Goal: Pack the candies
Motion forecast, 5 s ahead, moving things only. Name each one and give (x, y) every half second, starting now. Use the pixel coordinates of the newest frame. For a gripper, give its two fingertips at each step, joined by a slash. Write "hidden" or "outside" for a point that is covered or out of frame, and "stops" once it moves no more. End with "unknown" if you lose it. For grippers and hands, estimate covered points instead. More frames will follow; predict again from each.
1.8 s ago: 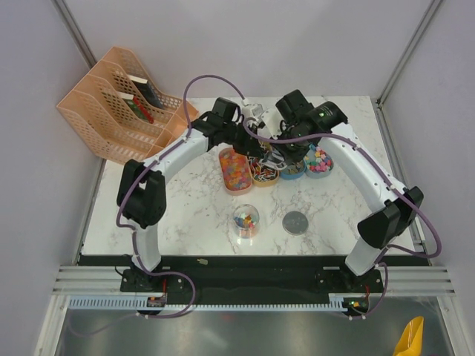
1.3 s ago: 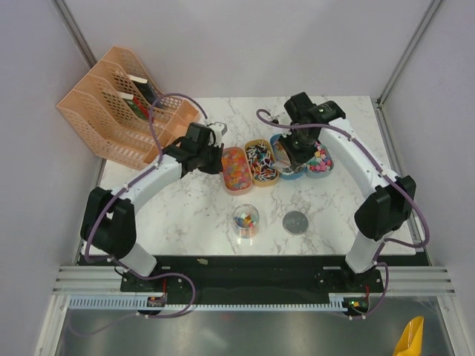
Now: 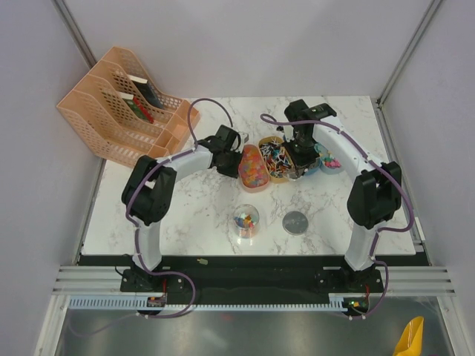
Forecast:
metal scoop: (295, 171) (294, 168) (289, 165) (283, 161) (280, 157) (277, 154) (276, 153) (276, 151) (277, 148) (265, 175) (254, 207)
robot's left gripper: (237, 177)/(237, 177) (237, 179)/(237, 180) (236, 182)/(236, 182) (235, 180)/(235, 180) (234, 179)/(234, 179) (233, 177)/(234, 178) (231, 178)/(231, 178) (222, 172)/(223, 172) (216, 167)/(216, 167) (193, 152)/(194, 153) (187, 161)/(192, 162)
robot's right gripper: (299, 175)/(301, 174) (299, 172)/(301, 172) (293, 171)/(295, 170) (290, 173)/(292, 172) (290, 169)/(292, 168) (288, 171)/(289, 170) (288, 174)/(289, 173) (287, 175)/(289, 174) (290, 167)/(291, 166) (297, 184)/(297, 182) (290, 201)/(290, 198)

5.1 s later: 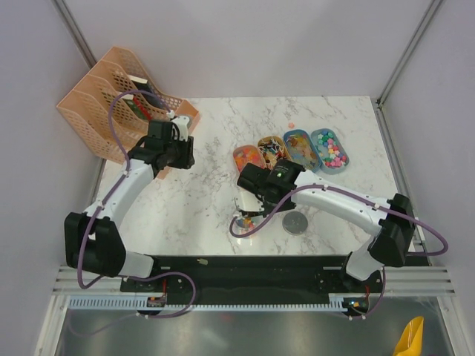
pink candy tray: (252, 168) (252, 168) (252, 168) (252, 168) (252, 168) (252, 168) (252, 168) (252, 168) (252, 168) (262, 170) (261, 169)
yellow lollipop tray: (276, 159) (276, 159) (276, 159) (276, 159) (276, 159) (276, 159) (276, 159) (276, 159) (276, 159) (284, 158) (286, 158)
gray-blue star candy tray: (329, 151) (329, 151) (329, 151) (329, 151) (329, 151) (329, 151) (329, 151) (329, 151) (329, 151) (337, 147) (338, 147)
metal scoop: (252, 214) (250, 216) (249, 219) (246, 201) (239, 157) (231, 158) (242, 158) (270, 155) (278, 170) (277, 177) (278, 180)
robot's left gripper: (185, 160)/(193, 161) (182, 161)/(192, 163) (181, 159)/(193, 162) (192, 162)/(192, 162) (212, 152)/(212, 152) (218, 155)/(218, 155) (229, 154)/(229, 154) (218, 161)/(218, 161) (231, 184)/(231, 184) (249, 184)/(249, 184) (235, 186)/(241, 187)
robot's right gripper: (290, 202)/(289, 199) (291, 199)/(290, 196) (293, 194)/(292, 192) (293, 189)/(292, 187) (272, 171)/(272, 168) (259, 168)/(260, 165) (256, 157)/(256, 155) (290, 153)/(292, 151) (283, 172)/(284, 170) (282, 178)/(284, 176) (286, 183)/(287, 182)

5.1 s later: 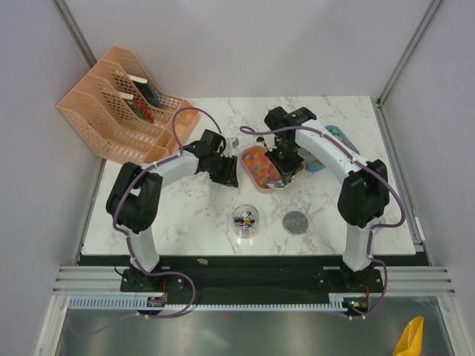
pink candy tray: (260, 169) (260, 168) (259, 167) (258, 166) (257, 166) (254, 165) (246, 159) stops
metal scoop: (278, 181) (273, 176) (266, 171) (260, 166) (256, 166) (253, 165) (243, 157) (242, 154) (243, 152) (245, 147) (249, 144)
robot's left gripper: (232, 185)/(238, 186) (228, 180)/(235, 182) (223, 179)/(230, 180) (221, 178)/(228, 179) (220, 181)/(227, 182) (218, 180)/(225, 181) (216, 181)/(223, 183) (212, 182)/(219, 184) (210, 183)/(216, 185) (208, 184)/(214, 186) (202, 178)/(212, 181)
robot's right gripper: (286, 183)/(287, 182) (281, 184)/(282, 183) (275, 181)/(277, 180) (271, 177)/(272, 176) (268, 181)/(270, 180) (261, 181)/(263, 180) (252, 173)/(254, 172) (250, 170)/(252, 169) (252, 171)/(254, 170) (253, 166)/(255, 166) (257, 166)/(259, 165)

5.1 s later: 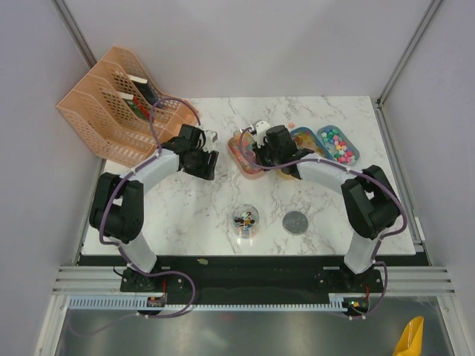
metal scoop: (249, 144) (252, 153) (258, 200) (262, 211) (261, 213) (258, 213) (254, 212) (246, 201) (229, 172) (251, 152) (316, 148)
robot's left gripper: (200, 174)/(213, 178) (195, 168)/(210, 173) (193, 171)/(207, 176) (192, 171)/(205, 176) (191, 169)/(205, 174) (191, 168)/(205, 172) (191, 163)/(206, 168) (208, 162)/(208, 162) (222, 165)/(222, 165) (224, 161)/(224, 161) (214, 147)/(214, 147)
robot's right gripper: (257, 162)/(259, 161) (272, 167)/(273, 165) (284, 204)/(284, 202) (288, 207)/(288, 205) (290, 203)/(289, 201) (290, 200)/(289, 198) (291, 200)/(290, 197) (274, 194)/(273, 192) (254, 170)/(255, 167) (261, 157)/(262, 154) (340, 148)/(342, 147)

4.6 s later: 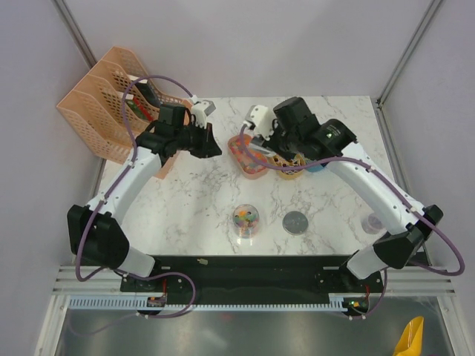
metal scoop: (263, 145) (336, 149) (352, 149) (353, 148) (348, 146) (339, 142) (333, 140) (333, 141) (331, 147) (306, 164) (281, 180)
robot's left gripper: (221, 152)/(221, 152) (214, 151)/(214, 151) (211, 153)/(218, 155) (209, 155)/(222, 158) (208, 156)/(221, 159) (205, 161)/(218, 165) (203, 164)/(216, 169) (203, 165)/(215, 170) (203, 163)/(216, 168) (203, 156)/(215, 161) (194, 162)/(208, 167)
robot's right gripper: (277, 149)/(279, 146) (347, 150)/(349, 149) (353, 149)/(355, 148) (353, 149)/(355, 148) (352, 156)/(353, 155) (350, 151)/(351, 149) (345, 154)/(346, 153) (344, 154)/(345, 153) (343, 156)/(345, 155) (342, 151)/(343, 149) (307, 178)/(307, 176)

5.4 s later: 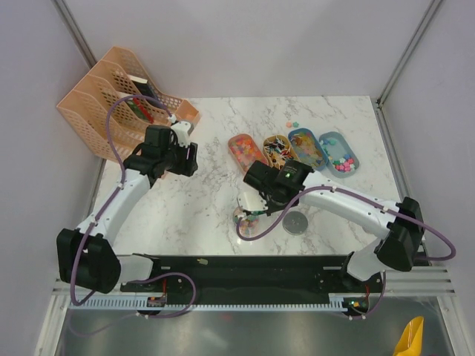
metal scoop: (253, 213) (247, 224) (245, 228) (269, 218) (336, 200) stops
robot's left gripper: (182, 162)/(197, 167) (177, 163)/(192, 167) (178, 164)/(193, 168) (181, 167)/(195, 170) (185, 158)/(200, 161) (184, 153)/(200, 156) (183, 154)/(199, 158) (183, 159)/(199, 163) stops
robot's right gripper: (289, 198)/(289, 196) (285, 201)/(284, 198) (282, 195)/(281, 193) (310, 193)/(310, 191) (345, 209)/(347, 208) (336, 203)/(352, 187) (310, 216)/(305, 193) (302, 224)/(288, 204) (303, 229)/(288, 210) (304, 232)/(288, 213) (305, 235)/(288, 215)

